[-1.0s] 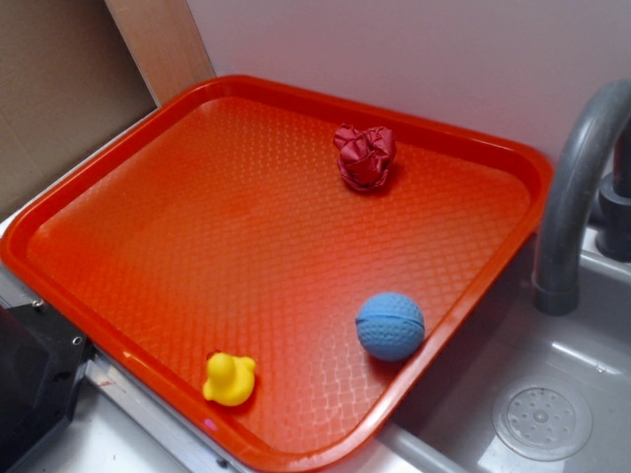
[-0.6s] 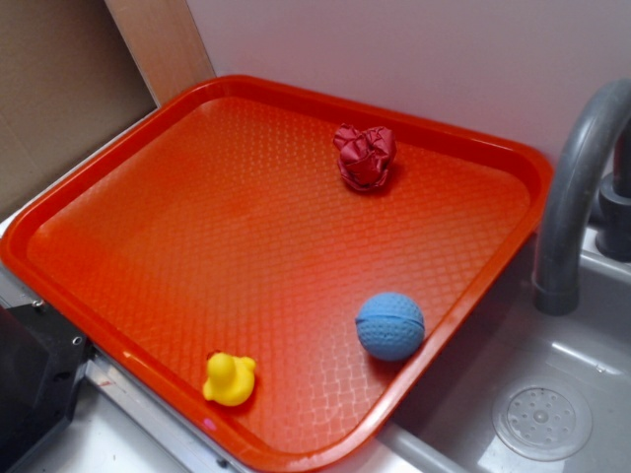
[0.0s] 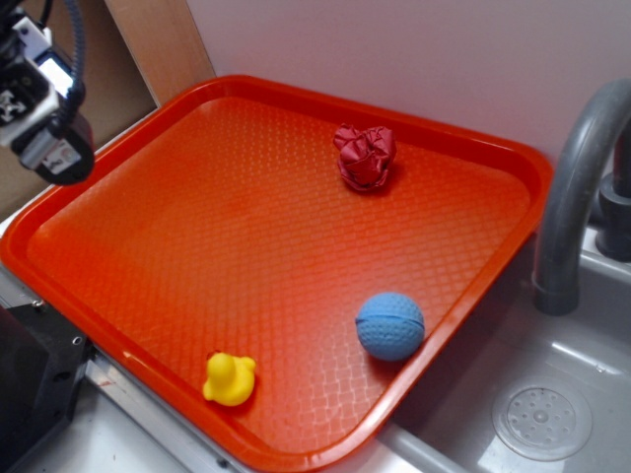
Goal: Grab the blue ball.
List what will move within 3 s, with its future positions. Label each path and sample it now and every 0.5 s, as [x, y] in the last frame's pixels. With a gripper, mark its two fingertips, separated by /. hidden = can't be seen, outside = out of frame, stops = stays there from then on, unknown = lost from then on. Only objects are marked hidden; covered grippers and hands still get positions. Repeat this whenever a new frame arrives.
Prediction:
blue dimpled ball: [390, 326] [390, 326] [392, 326] [395, 325] [372, 276] [283, 159] [212, 83]
robot's right gripper: [96, 116]/[86, 169] [99, 116]/[89, 169] [296, 262]/[287, 351] [380, 352]/[363, 435] [396, 369]/[387, 419] [278, 178]/[288, 205] [159, 86]/[187, 99]

